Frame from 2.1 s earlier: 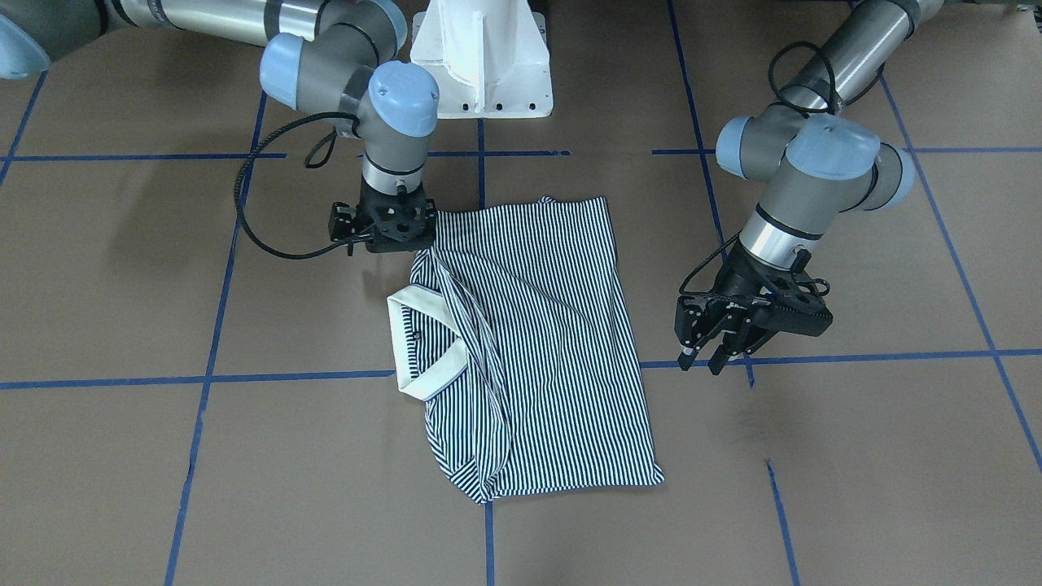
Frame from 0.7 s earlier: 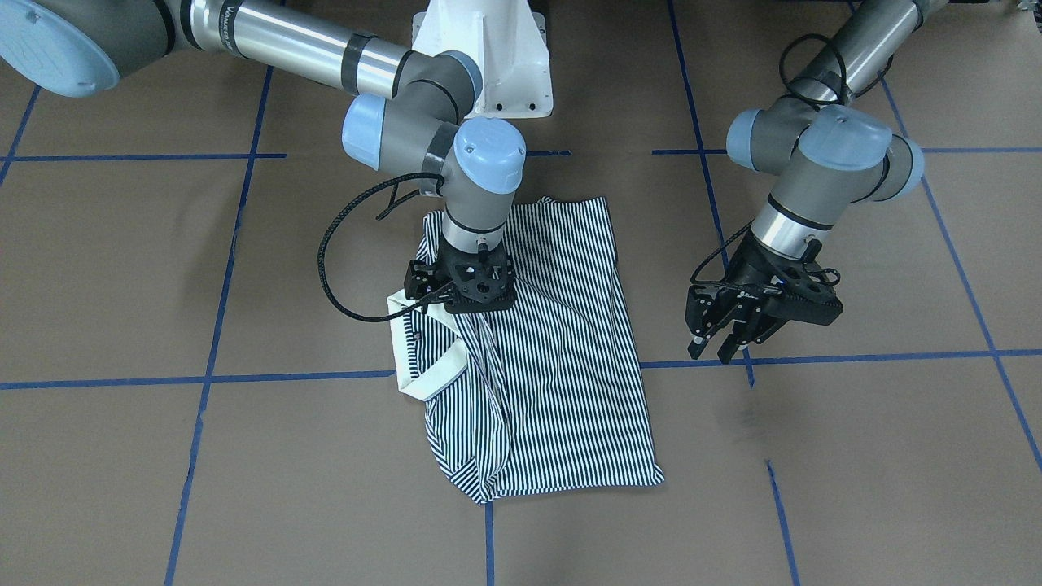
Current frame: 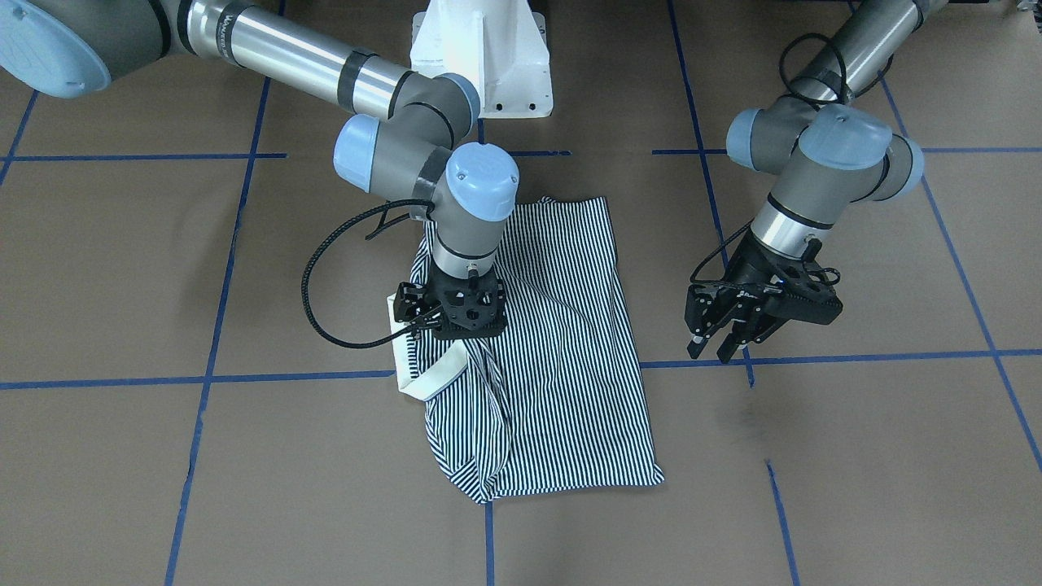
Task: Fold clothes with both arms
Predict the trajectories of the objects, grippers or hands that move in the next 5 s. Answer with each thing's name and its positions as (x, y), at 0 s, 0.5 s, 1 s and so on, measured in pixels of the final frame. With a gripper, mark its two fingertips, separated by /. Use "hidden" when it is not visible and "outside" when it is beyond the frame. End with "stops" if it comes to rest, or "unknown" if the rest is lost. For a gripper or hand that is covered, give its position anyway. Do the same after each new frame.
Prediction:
robot's left gripper: (718, 363)/(690, 358) (715, 360)/(687, 355) (712, 357)/(684, 351) (708, 352)/(680, 347) (706, 351)/(678, 345) (705, 351)/(678, 345) (706, 351)/(678, 345) (706, 351)/(679, 345) (703, 349)/(675, 344) (618, 276)/(593, 274) (600, 214)/(575, 215)
robot's right gripper: (471, 329)/(414, 332) (411, 339)/(351, 343) (459, 341)/(397, 342) (489, 321)/(431, 316) (467, 266)/(428, 250) (452, 254)/(421, 235) (449, 245)/(424, 229) (448, 237)/(434, 229) (444, 229)/(442, 228) (437, 220)/(435, 219) (435, 218)/(433, 217)

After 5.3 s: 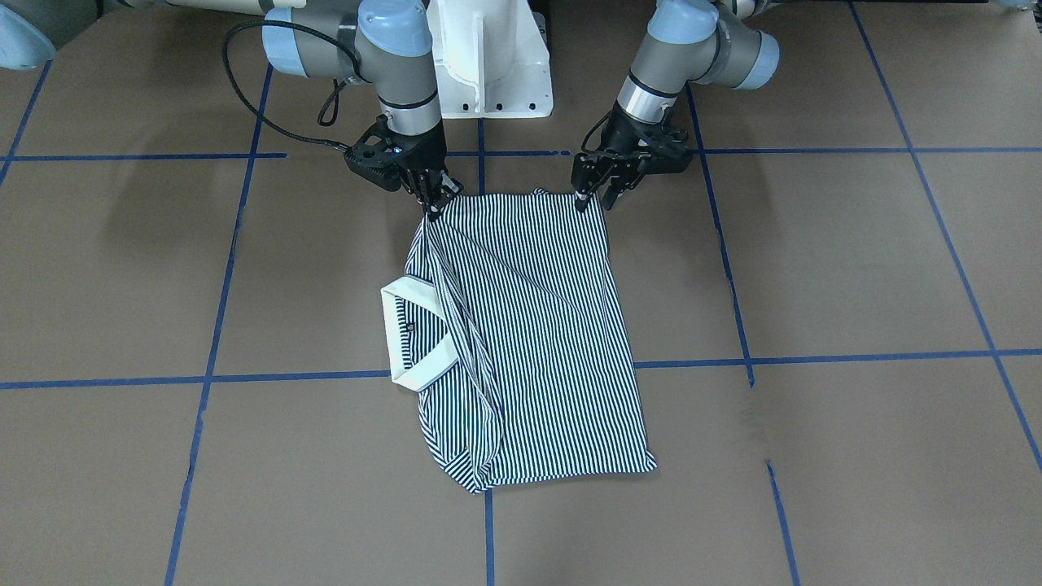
striped shirt with white collar: (523, 339) (523, 339) (523, 337) (521, 341) (519, 347) (520, 360) (522, 373) (519, 378) stops
robot's left gripper: (601, 211)/(576, 212) (602, 210)/(580, 211) (587, 205)/(586, 205) (576, 167)/(576, 167) (576, 220)/(575, 220) (603, 329)/(603, 329) (637, 409)/(637, 409) (687, 461)/(656, 464) (607, 411)/(600, 411) (548, 355)/(548, 355) (549, 391)/(548, 391)
robot's right gripper: (435, 218)/(433, 217) (435, 218)/(434, 217) (436, 218)/(435, 217) (430, 193)/(429, 192) (428, 252)/(426, 251) (456, 370)/(455, 369) (455, 426)/(447, 418) (449, 495)/(408, 448) (410, 500)/(368, 453) (377, 487)/(334, 444) (360, 470)/(318, 430)

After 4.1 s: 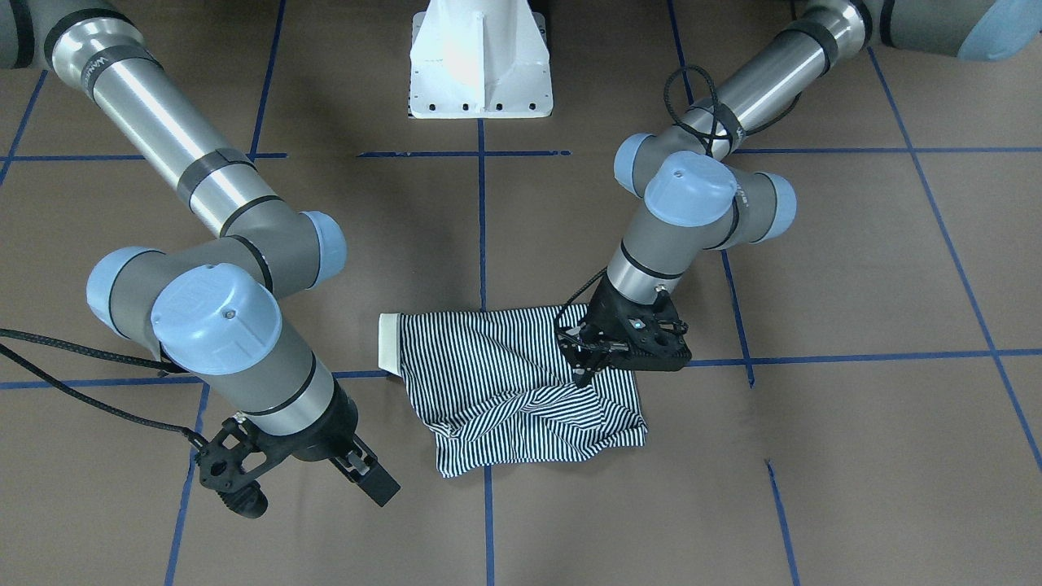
robot's left gripper: (580, 388)/(579, 388) (542, 357)/(541, 357) (560, 417)/(560, 417) (622, 509)/(622, 509) (734, 495)/(733, 495) (1003, 469)/(1003, 469) outside outside outside/(1027, 242) outside/(1037, 238) outside
robot's right gripper: (392, 496)/(349, 450) (373, 482)/(330, 440) (356, 465)/(314, 425) (357, 444)/(316, 407) (298, 458)/(258, 420) (87, 439)/(31, 422) outside outside outside outside outside

